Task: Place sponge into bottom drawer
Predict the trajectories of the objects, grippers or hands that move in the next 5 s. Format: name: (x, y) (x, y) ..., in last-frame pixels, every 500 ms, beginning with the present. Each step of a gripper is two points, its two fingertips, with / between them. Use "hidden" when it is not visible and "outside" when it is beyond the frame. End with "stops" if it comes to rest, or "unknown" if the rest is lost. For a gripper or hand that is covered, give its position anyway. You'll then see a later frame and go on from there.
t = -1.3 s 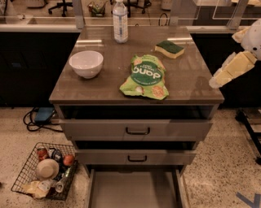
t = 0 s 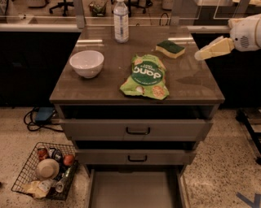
robot gripper: (197, 56)/(203, 49) (186, 52)/(193, 44) (177, 50)/(184, 42) (171, 50)/(178, 43) (168, 53)/(174, 45) (164, 57)/(171, 47) (161, 59)/(170, 48) (160, 58)/(170, 47) (162, 55)/(169, 45) stops

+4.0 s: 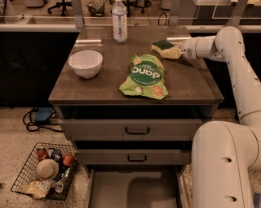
green and yellow sponge: (166, 48) (165, 48) (165, 48) (174, 39) (189, 29) (203, 27) (215, 40) (228, 51) (238, 69) (244, 88) (247, 103)
robot gripper: (162, 55)/(169, 45) (162, 55)/(169, 45) (162, 55)/(169, 45) (171, 46)/(178, 35) (185, 37)/(193, 24) (198, 38)/(207, 22) (210, 52)/(221, 35) (223, 65)/(234, 44) (235, 84)/(244, 62) (243, 103)/(251, 79) (248, 118)/(254, 93)

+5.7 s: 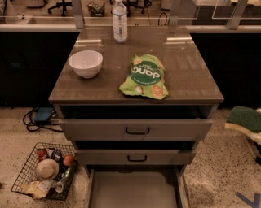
green and yellow sponge: (251, 124) (255, 145) (252, 157) (244, 165) (234, 176) (222, 188) (204, 199) (189, 205) (179, 201) (170, 198) (157, 197)
robot gripper: (254, 138)/(258, 112) (256, 161)/(259, 133) (255, 173)/(257, 145) (250, 181)/(249, 153) (240, 192)/(239, 165) (228, 203)/(226, 178) (209, 206)/(208, 190) (193, 206)/(192, 196) (183, 206)/(183, 193) (174, 206)/(174, 189) (162, 206)/(161, 187)

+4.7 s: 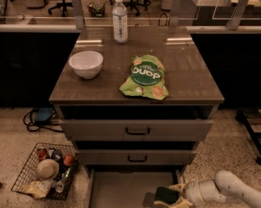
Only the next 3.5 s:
green and yellow sponge: (166, 197) (153, 197) (144, 198) (137, 200) (130, 202) (126, 204) stops
robot gripper: (171, 206)/(170, 188) (157, 206)/(156, 187) (148, 206)/(147, 189) (142, 206)/(140, 191) (136, 206)/(133, 193) (132, 206)/(129, 195) stops

